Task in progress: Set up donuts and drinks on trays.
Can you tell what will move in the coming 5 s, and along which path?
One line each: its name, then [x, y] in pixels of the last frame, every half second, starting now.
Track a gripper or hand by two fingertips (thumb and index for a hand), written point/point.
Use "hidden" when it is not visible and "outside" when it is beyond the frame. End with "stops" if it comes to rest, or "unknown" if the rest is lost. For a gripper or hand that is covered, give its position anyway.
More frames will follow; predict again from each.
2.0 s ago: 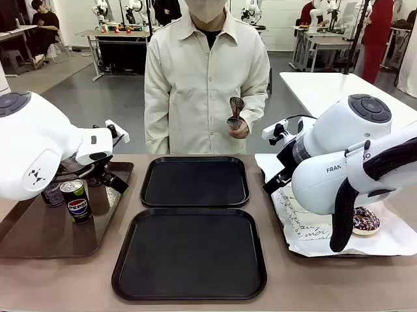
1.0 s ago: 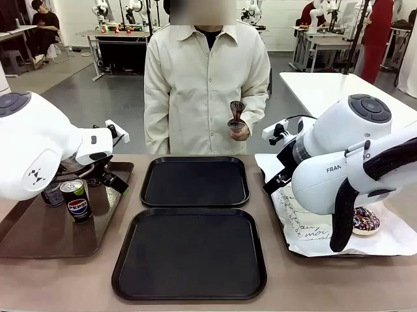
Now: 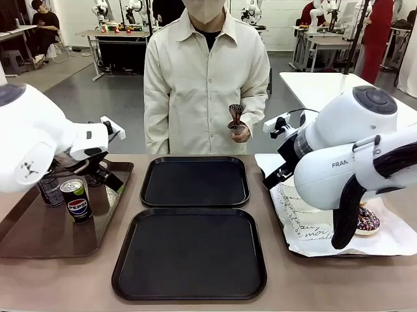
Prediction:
metal tongs: [237, 120] [237, 120] [237, 120] [236, 120] [235, 120] [234, 121] [233, 121] [233, 122] [275, 131] [317, 139] [358, 148]
hand on the right: [238, 125]/[232, 136] [239, 126]/[233, 136] [239, 126]/[233, 136] [238, 126]/[232, 136] [237, 125]/[232, 136] [237, 125]/[231, 136] [237, 125]/[231, 136] [239, 125]/[235, 137] [279, 130]/[278, 142] [319, 135]/[321, 147] [358, 139]/[364, 151]
robot's left gripper: [119, 190]/[97, 176] [80, 197]/[59, 179] [71, 207]/[52, 188] [68, 189]/[52, 189] [8, 149]/[10, 173] outside outside stops
robot's right gripper: [290, 173]/[267, 187] [302, 194]/[274, 211] [319, 206]/[289, 224] [333, 178]/[305, 176] [406, 165]/outside outside outside outside stops

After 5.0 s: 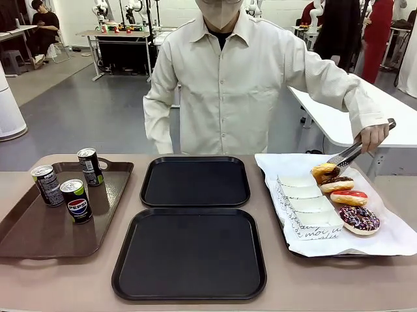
black Pepsi can: [76, 201] [76, 201] [76, 201] [76, 201] [76, 201] [76, 201] [76, 201] [76, 201] [76, 201] [74, 201] [66, 194]
yellow glazed donut: [325, 173] [323, 143] [309, 122] [277, 111] [210, 124] [201, 149] [215, 203] [231, 261] stops
white paper box with script: [298, 186] [298, 186] [291, 180] [252, 155] [198, 147] [201, 159] [216, 218] [233, 267] stops
metal tongs: [358, 148] [339, 136] [312, 126] [290, 119] [243, 123] [237, 124] [250, 114] [249, 116] [244, 119] [240, 119] [237, 120]
hand on the left: outside [224, 137]/[222, 143] [278, 170]/[274, 177] [238, 145]/[240, 156] [183, 136]/[186, 143] [186, 147]/[188, 155] [197, 202]/[197, 216] [215, 248]/[209, 270] [180, 177]/[175, 187] outside outside
hand on the right: [358, 139]/[364, 151] [344, 130]/[347, 139] [309, 129]/[307, 136] [293, 118]/[291, 128] [252, 116]/[250, 126] [243, 116]/[242, 128] [249, 118]/[250, 129] [244, 118]/[247, 129] [239, 123]/[238, 135] [235, 125]/[233, 137] [232, 124]/[231, 136]
robot's left gripper: outside outside [25, 159]/outside [43, 164]/[5, 174] [46, 163]/[8, 171] [76, 171]/[41, 172] [84, 182]/[51, 183] [92, 190]/[59, 191] [89, 197]/[63, 197] [85, 197]/[64, 197] [82, 188]/[60, 189]

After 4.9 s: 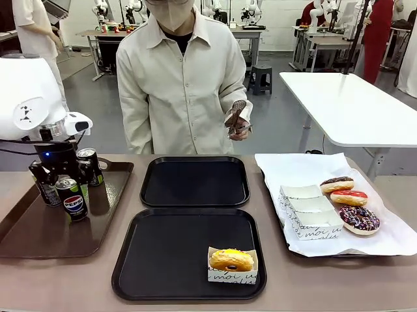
black Pepsi can: [72, 200] [47, 175] [47, 174] [87, 182] [128, 190] [148, 197] [154, 204] [160, 212] [163, 214] stops
chocolate glazed donut: [337, 185] [337, 185] [337, 185] [336, 184] [336, 183] [328, 171] [316, 151] [304, 131] [298, 120] [270, 120] [209, 126]
white paper box with script: [303, 197] [303, 197] [303, 197] [303, 197] [303, 197] [303, 197] [303, 197] [303, 197] [290, 172] [189, 161] [186, 154]
metal tongs: [238, 119] [244, 123] [284, 129] [318, 139] [353, 149] [351, 148] [327, 140] [302, 131] [291, 127] [275, 127] [233, 129]
hand on the left: outside outside outside outside outside outside outside [285, 187]/[282, 196] [273, 166]/[276, 177] [180, 148]/[177, 161] [177, 140]/[175, 151]
hand on the right: [233, 124]/[231, 136] [242, 126]/[241, 137] [292, 129]/[295, 140] [322, 134]/[327, 147] [353, 140]/[359, 153] [349, 140]/[355, 153] [324, 136]/[327, 147] [298, 132]/[299, 142] [286, 130]/[286, 139] [275, 132]/[272, 141] [245, 124]/[242, 135]
robot's left gripper: [77, 194]/[69, 194] [60, 166]/[34, 167] [55, 166]/[28, 167] [81, 168]/[56, 167] [137, 178]/[116, 174] [171, 205]/[152, 198] [177, 212]/[159, 205] [179, 214]/[157, 206] [162, 198]/[132, 183] [109, 196]/[79, 179] [91, 201]/[59, 187]

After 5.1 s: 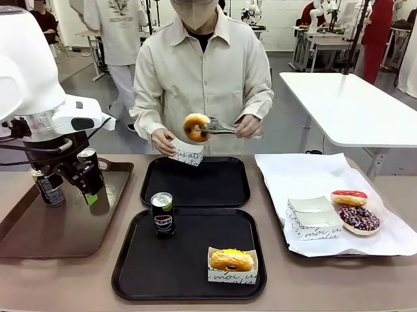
chocolate glazed donut: [197, 127] [186, 140] [188, 147] [217, 173] [224, 184] stops
white paper box with script: [186, 152] [186, 149] [189, 155] [216, 181] [223, 190] stops
metal tongs: [225, 129] [218, 131] [242, 115] [255, 115] [251, 115] [238, 119] [235, 118] [285, 131] [335, 144] [384, 157] [374, 166]
hand on the left: [176, 138]/[175, 149] [173, 135]/[173, 145] [177, 143]/[177, 151] [195, 160]/[195, 168] [186, 146]/[180, 153] outside outside outside outside outside outside
hand on the right: [239, 123]/[237, 134] [225, 122]/[223, 134] [243, 125]/[238, 135] [249, 122]/[248, 132] [246, 122]/[244, 133] [235, 127]/[233, 136] [231, 125]/[229, 135] [281, 131]/[285, 142] [331, 136]/[340, 150] [381, 142]/[396, 157] [373, 155]/[384, 170]
robot's left gripper: [92, 201]/[60, 186] [83, 178]/[50, 167] [41, 147]/[6, 141] [25, 148]/outside [26, 148]/outside [43, 164]/[10, 160] [58, 169]/[28, 168] [62, 177]/[32, 176] [63, 181]/[33, 180] [54, 183]/[46, 183] [54, 183]/[47, 183]

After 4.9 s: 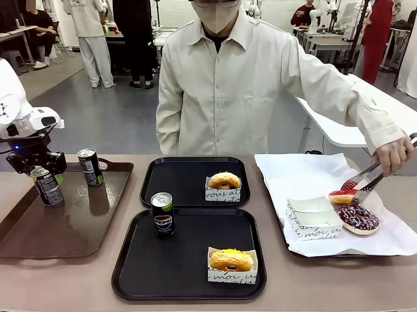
black Pepsi can: [48, 186] [41, 179] [25, 153] [24, 153] [27, 152] [92, 136] [129, 140] [99, 153] [69, 166] [67, 168] [95, 162]
red glazed donut: [346, 198] [339, 170] [320, 140] [309, 127] [295, 114] [231, 110] [199, 135] [212, 176] [225, 216] [228, 224] [227, 224]
white paper box with script: [310, 210] [310, 210] [310, 210] [306, 196] [277, 153] [190, 147] [199, 144] [213, 184] [227, 223] [229, 231] [229, 231]
metal tongs: [378, 169] [357, 153] [310, 142] [300, 133] [289, 123] [246, 117] [233, 127] [246, 121] [259, 114] [257, 113] [250, 112]
hand on the left: outside [182, 138]/[180, 145] [235, 138]/[235, 149] [271, 162]/[268, 175] [261, 142]/[265, 157] [177, 135]/[179, 145] [186, 135]/[186, 142] [198, 171]/[199, 183] [210, 208]/[212, 223] [192, 154]/[191, 165] outside
hand on the right: [376, 158]/[386, 174] [362, 142]/[373, 153] [304, 140]/[307, 148] [292, 133]/[295, 142] [280, 127]/[281, 136] [255, 120]/[253, 131] [240, 116]/[238, 128] [247, 117]/[247, 128] [253, 117]/[256, 129] [250, 117]/[253, 130] [242, 117]/[245, 129]
robot's left gripper: [51, 183]/[50, 183] [54, 178]/[36, 177] [40, 150]/[20, 148] [36, 149]/[15, 147] [45, 148]/[24, 146] [103, 133]/[85, 131] [140, 138]/[124, 135] [120, 157]/[105, 153] [76, 169]/[61, 163] [80, 168]/[65, 161] [96, 160]/[82, 155]

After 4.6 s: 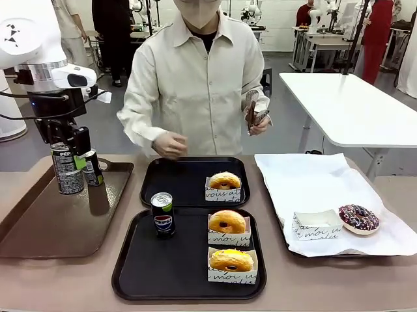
black Pepsi can: [68, 168] [101, 160] [135, 151] [147, 158] [159, 164] [161, 168] [162, 172] stops
dark donut with sprinkles: [359, 220] [359, 220] [359, 220] [359, 220] [359, 220] [358, 214] [356, 206] [323, 159] [304, 136] [295, 127] [286, 120]
white paper box with script: [317, 225] [317, 225] [317, 225] [317, 225] [317, 225] [317, 225] [317, 225] [317, 225] [317, 225] [295, 201] [257, 161]
metal tongs: [256, 113] [248, 111] [240, 110] [285, 138] [330, 165] [341, 174] [344, 177] [311, 148] [289, 133] [281, 128] [275, 123]
hand on the left: [186, 139]/[186, 148] outside outside outside outside outside outside outside [257, 130]/[255, 139] [245, 127]/[243, 137] [225, 123]/[224, 135]
hand on the right: [248, 117]/[251, 130] [241, 117]/[244, 129] [233, 116]/[236, 128] [273, 133]/[280, 142] [313, 150]/[324, 155] [325, 158]/[337, 162] [331, 163]/[343, 168] [299, 142]/[309, 148] [278, 131]/[284, 137] [270, 127]/[275, 135] [266, 124]/[270, 132]
robot's left gripper: [81, 168]/[66, 161] [105, 157]/[90, 151] [146, 150]/[131, 146] [163, 159]/[149, 154] [170, 165]/[157, 160] [173, 170]/[160, 164] [174, 173]/[159, 166] [167, 166]/[146, 156] [131, 164]/[106, 152] [103, 167]/[75, 157] [107, 168]/[81, 157]

